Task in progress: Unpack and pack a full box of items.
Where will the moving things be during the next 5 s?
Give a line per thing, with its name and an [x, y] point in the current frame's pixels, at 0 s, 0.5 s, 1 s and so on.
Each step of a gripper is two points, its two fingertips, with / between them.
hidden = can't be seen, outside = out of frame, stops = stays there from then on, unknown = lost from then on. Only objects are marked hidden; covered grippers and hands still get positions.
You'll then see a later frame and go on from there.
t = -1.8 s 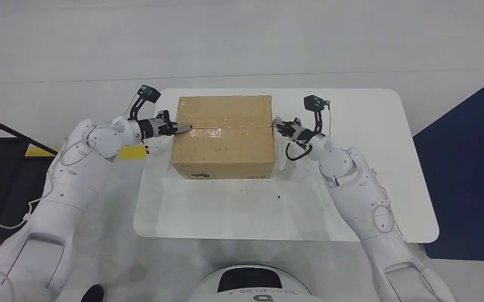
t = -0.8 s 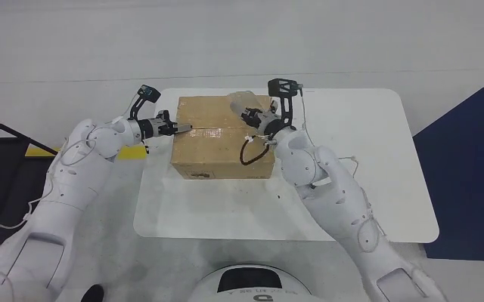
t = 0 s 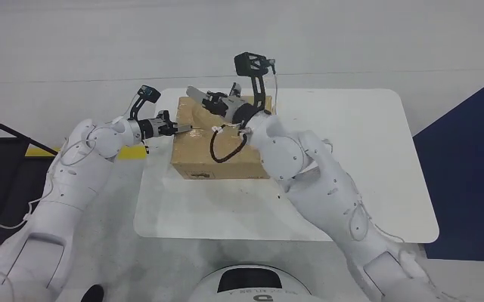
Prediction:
clear tape strip: [202, 114] [212, 117] [223, 121] [228, 123] [225, 124] [222, 124] [220, 125] stops
robot's left gripper: [168, 116]/[192, 127] [168, 116]/[192, 127] [168, 116]/[192, 127] [168, 116]/[192, 127] [168, 116]/[192, 127] [168, 116]/[192, 127] [168, 116]/[192, 127] [158, 108]/[181, 114] [157, 107]/[171, 101] [170, 98]/[204, 105] [166, 115]/[196, 120]
robot's right gripper: [183, 90]/[227, 89] [223, 88]/[253, 97] [265, 109]/[286, 129] [253, 99]/[275, 118] [252, 100]/[275, 118] [241, 101]/[265, 119] [237, 103]/[262, 121] stops

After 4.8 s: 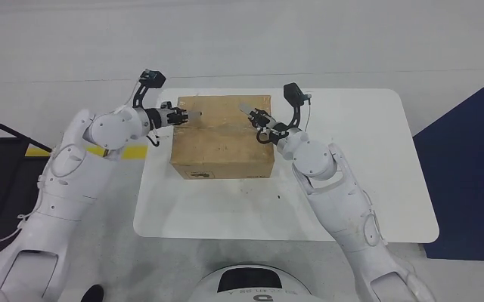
robot's left gripper: [171, 109]/[202, 113] [161, 117]/[191, 120] [169, 113]/[203, 119] [151, 128]/[183, 131] [132, 125]/[145, 113] [153, 144]/[142, 131] [169, 138]/[167, 129] [167, 124]/[167, 124] stops

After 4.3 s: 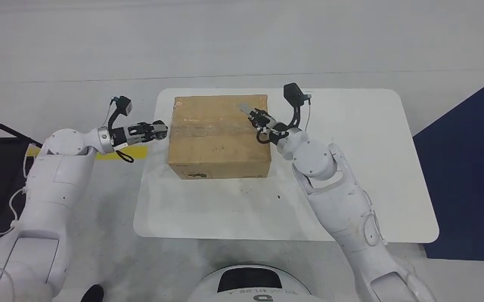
clear tape strip: [211, 129] [211, 129] [211, 129] [211, 129] [212, 129] [214, 129] [217, 129] [220, 129] [223, 129] stops
robot's left gripper: [168, 126]/[168, 126] [166, 122]/[166, 122] [168, 125]/[168, 125] [172, 126]/[172, 126] [174, 126]/[174, 126] [174, 125]/[174, 125] [175, 125]/[175, 125] [178, 125]/[178, 125] [179, 126]/[179, 125] [180, 127]/[180, 126] [165, 130]/[168, 116]
robot's right gripper: [237, 103]/[262, 120] [237, 103]/[262, 120] [237, 103]/[262, 120] [237, 103]/[262, 120] [228, 104]/[253, 121] [212, 106]/[236, 126] [194, 107]/[219, 126] [179, 108]/[205, 127] [162, 109]/[190, 129] [156, 100]/[182, 124] [181, 67]/[197, 91]

